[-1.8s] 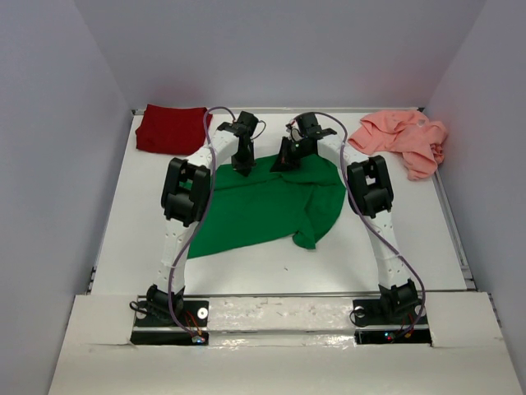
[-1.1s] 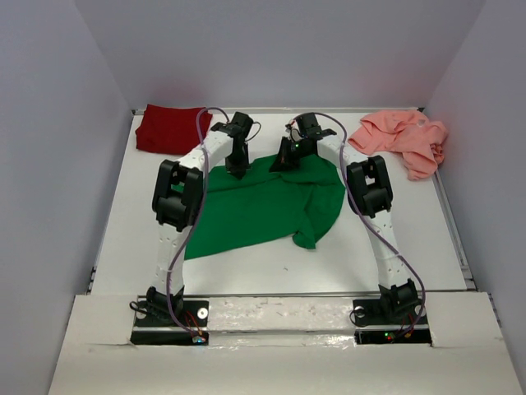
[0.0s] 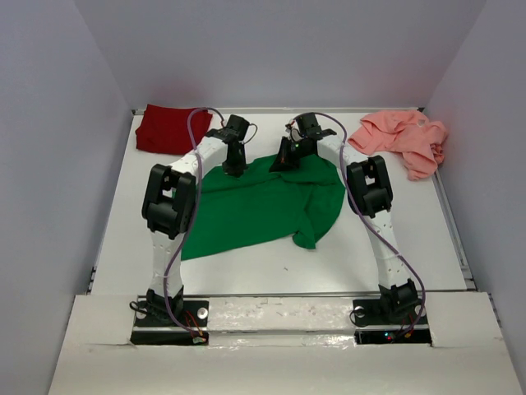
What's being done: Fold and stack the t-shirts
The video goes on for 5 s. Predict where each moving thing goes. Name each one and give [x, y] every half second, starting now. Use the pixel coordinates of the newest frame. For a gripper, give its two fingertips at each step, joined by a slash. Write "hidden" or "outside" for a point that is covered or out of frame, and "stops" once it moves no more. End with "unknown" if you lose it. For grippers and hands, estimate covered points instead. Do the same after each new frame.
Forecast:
robot's left gripper: [239, 175]/[239, 175] [241, 184]/[241, 184] [239, 198]/[239, 198] [226, 199]/[226, 199] [210, 166]/[210, 166] [193, 180]/[193, 180] [187, 186]/[187, 186] [166, 186]/[166, 186] [150, 176]/[150, 176] [232, 151]/[232, 151] [255, 156]/[255, 156]

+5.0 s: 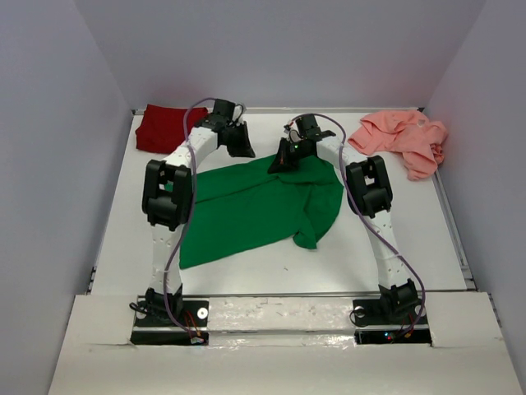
green t-shirt: [253, 206] [256, 205] [258, 202] [260, 199] [260, 198] stops
robot's left gripper: [256, 156]/[256, 156] [266, 171]/[266, 171] [266, 172]/[266, 172] [268, 170]/[268, 170] [267, 168]/[267, 168] [266, 165]/[266, 165] stops
robot's right gripper: [271, 172]/[271, 172] [273, 172]/[273, 172] [279, 150]/[287, 153] [265, 168]/[276, 162] [305, 180]/[309, 177] [307, 191]/[310, 189] [289, 179]/[293, 177] [296, 171]/[300, 170] [297, 165]/[297, 165] [291, 141]/[291, 141] [281, 151]/[298, 145]

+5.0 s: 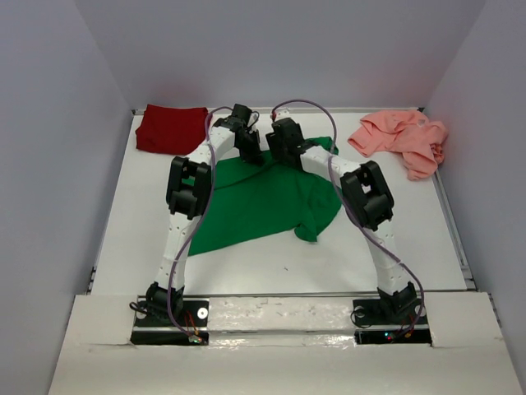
robot's right gripper: [282, 151]/[299, 145] [326, 131]/[342, 137] [319, 171]/[326, 180] [313, 170]/[319, 178] [309, 167]/[314, 175] [304, 175]/[312, 180] [302, 172]/[309, 175] [300, 168]/[303, 170] [298, 162]/[299, 162] [300, 165]/[300, 165] [301, 152]/[301, 152]

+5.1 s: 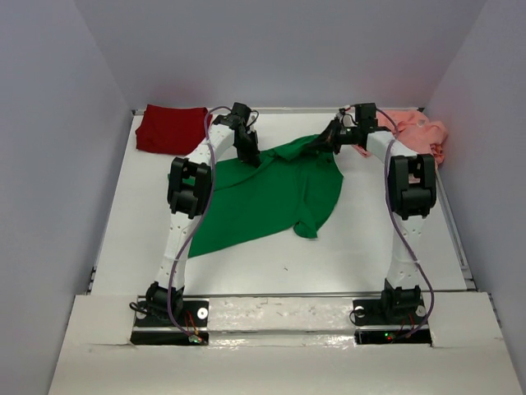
robot's right gripper: [307, 147]/[307, 147] [308, 153]/[308, 153] [309, 132]/[309, 132] [308, 124]/[309, 140] [312, 121]/[318, 125] [303, 167]/[310, 171] [298, 160]/[306, 164] [289, 148]/[297, 152] [291, 154]/[291, 154] [290, 150]/[290, 150] [294, 173]/[294, 173]

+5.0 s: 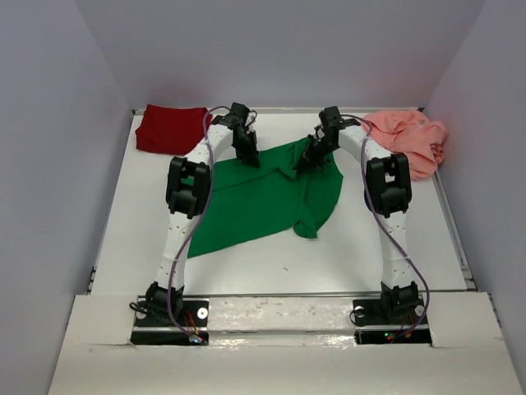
robot's right gripper: [294, 171]/[294, 171] [293, 174]/[301, 180] [298, 160]/[308, 165] [298, 149]/[305, 151] [297, 155]/[302, 157] [297, 154]/[303, 155] [302, 152]/[302, 152] [308, 154]/[308, 154] [314, 154]/[314, 154] [321, 176]/[321, 176] [328, 183]/[328, 183]

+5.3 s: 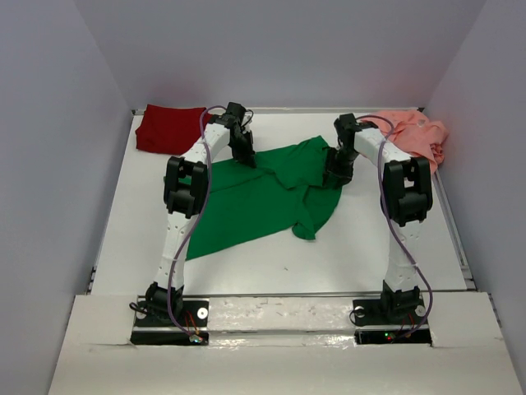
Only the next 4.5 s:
green t-shirt: [255, 195] [254, 196] [253, 196] [253, 197] [253, 197] [255, 198] [261, 197] [266, 195] [267, 191] [261, 189]
robot's left gripper: [254, 166]/[254, 166] [254, 167]/[254, 167] [253, 170]/[253, 170] [254, 172]/[254, 172] [253, 172]/[253, 172] [255, 171]/[255, 171] [262, 167]/[262, 167] [276, 164]/[276, 164] [266, 161]/[276, 158] [240, 139]/[260, 133]
robot's right gripper: [325, 185]/[336, 188] [335, 142]/[345, 146] [324, 143]/[332, 146] [320, 142]/[329, 145] [321, 147]/[321, 147] [331, 150]/[331, 150] [346, 160]/[346, 160] [354, 166]/[354, 166] [355, 152]/[360, 154] [353, 145]/[363, 149]

